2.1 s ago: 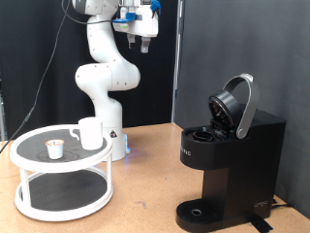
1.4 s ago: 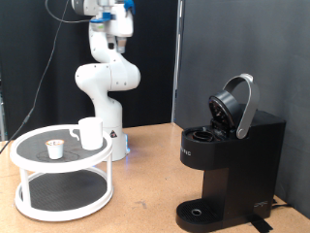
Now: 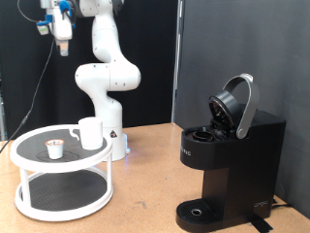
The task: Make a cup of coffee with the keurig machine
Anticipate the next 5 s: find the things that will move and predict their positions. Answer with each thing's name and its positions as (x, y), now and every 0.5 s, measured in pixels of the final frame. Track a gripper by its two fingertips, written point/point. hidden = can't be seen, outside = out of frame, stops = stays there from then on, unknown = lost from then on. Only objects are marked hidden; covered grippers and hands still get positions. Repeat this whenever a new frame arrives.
white coffee pod with orange rim: (55, 149) (55, 149) (55, 149) (55, 149) (55, 149) (55, 149) (55, 149) (55, 149) (55, 149) (53, 135) (67, 123)
gripper: (60, 52)/(63, 55) (57, 54)/(59, 58) (57, 74)/(58, 79) (51, 98)/(51, 104) (54, 117)/(54, 123) (57, 130)/(57, 138) (56, 139)/(56, 147) (56, 142)/(56, 150) (56, 145)/(56, 149) (54, 132)/(54, 136) (53, 119)/(53, 123)

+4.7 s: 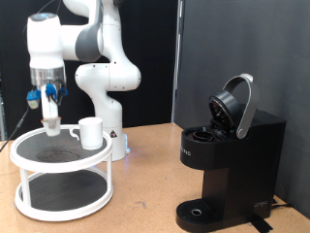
white coffee pod with orange rim: (52, 126) (77, 120) (97, 115) (117, 108) (144, 101) (164, 99) (184, 97) (193, 101) (197, 109) (200, 119) (201, 124)
gripper: (52, 123)/(52, 127) (65, 118)/(64, 122) (99, 113)/(99, 116) (116, 105)/(117, 108) (136, 101)/(139, 103) (154, 94)/(158, 96) (178, 93)/(184, 95) (191, 95)/(198, 97) (192, 103)/(199, 106) (196, 115)/(203, 118) (196, 122)/(203, 125)

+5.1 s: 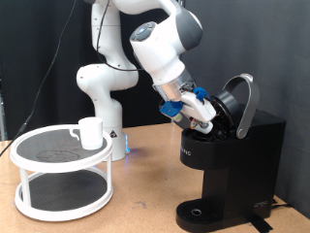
white coffee pod with orange rim: (201, 125) (202, 125) (199, 115) (197, 112) (198, 120) (198, 129) (200, 130) (202, 131) (202, 130) (202, 131) (203, 134)
gripper: (196, 122)/(203, 126) (195, 124)/(201, 127) (197, 110)/(204, 113) (188, 110)/(195, 112) (188, 120)/(194, 124) (190, 127)/(197, 132) (190, 129)/(199, 135) (191, 127)/(204, 136) (189, 115)/(204, 122) (188, 115)/(204, 124) (192, 116)/(208, 126)

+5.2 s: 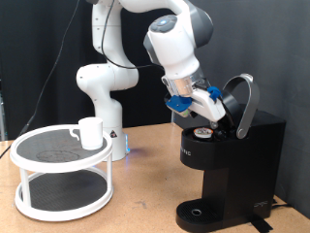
gripper: (196, 117)/(211, 126) (192, 115)/(205, 121) (193, 101)/(205, 105) (189, 75)/(200, 75) (190, 67)/(201, 66) (208, 51)/(220, 49) (232, 48)/(247, 48) (252, 51)/(270, 51) (256, 55)/(275, 55) (255, 61)/(267, 61) (254, 71)/(255, 72)

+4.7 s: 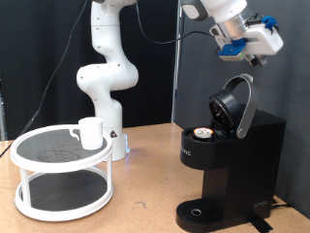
black Keurig lid with silver handle: (234, 106) (234, 106) (232, 106) (227, 107) (221, 112) (216, 118) (214, 124) (213, 126) stops
gripper: (256, 65)/(261, 65) (252, 75)/(253, 75) (247, 76)/(247, 76) (231, 75)/(231, 75) (214, 82)/(214, 82) (197, 95)/(197, 95) (184, 115)/(184, 115) (182, 122)/(182, 122) (181, 129)/(181, 129) (180, 129)/(180, 129) (178, 130)/(178, 130)

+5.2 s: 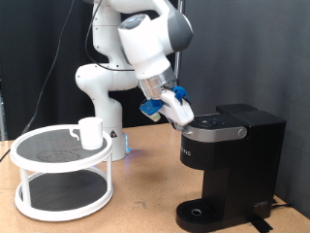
gripper: (178, 129)/(178, 129) (179, 113)/(179, 113) (176, 112)/(176, 112) (160, 104)/(160, 104) (150, 98)/(150, 98) (138, 85)/(138, 85) (114, 82)/(114, 82) (106, 80)/(106, 80) (85, 76)/(85, 76) (77, 79)/(77, 79) (72, 94)/(72, 94)

